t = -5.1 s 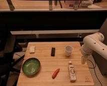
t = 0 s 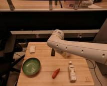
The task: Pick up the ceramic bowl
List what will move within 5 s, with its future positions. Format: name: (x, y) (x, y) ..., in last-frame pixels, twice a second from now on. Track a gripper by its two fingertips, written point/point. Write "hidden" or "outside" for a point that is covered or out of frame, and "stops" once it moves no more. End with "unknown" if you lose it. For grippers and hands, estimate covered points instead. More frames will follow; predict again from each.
robot's right gripper: (64, 56)/(55, 48) (63, 56)/(53, 49) (61, 56)/(50, 50) (59, 56)/(48, 52) (58, 57)/(47, 54) (58, 59)/(46, 58) (57, 61)/(45, 60) (55, 62)/(44, 62) (53, 63)/(42, 64) (51, 65)/(40, 66) (51, 65)/(40, 67)

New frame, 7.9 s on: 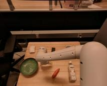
green ceramic bowl: (29, 67) (29, 67) (29, 67) (29, 67) (29, 67) (30, 66) (31, 65) (33, 64) (34, 63) (35, 62) (37, 62)
robot's right gripper: (51, 63)/(40, 66) (51, 61)/(40, 63) (44, 60)/(32, 64) (43, 62)/(32, 66) (41, 62)/(33, 65) (38, 62)/(37, 63) (39, 60)/(38, 61) (40, 59)/(39, 59) (41, 58)/(40, 58) (42, 57)/(41, 57) (43, 56)/(42, 57)

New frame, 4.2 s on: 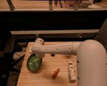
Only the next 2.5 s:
green ceramic bowl: (34, 62) (36, 62) (38, 61) (39, 61) (40, 60) (41, 60)
robot's right gripper: (41, 57)/(41, 58) (42, 57)/(42, 57) (43, 56)/(43, 56) (45, 55)/(44, 55) (46, 54)/(45, 55) (47, 54)/(46, 54)

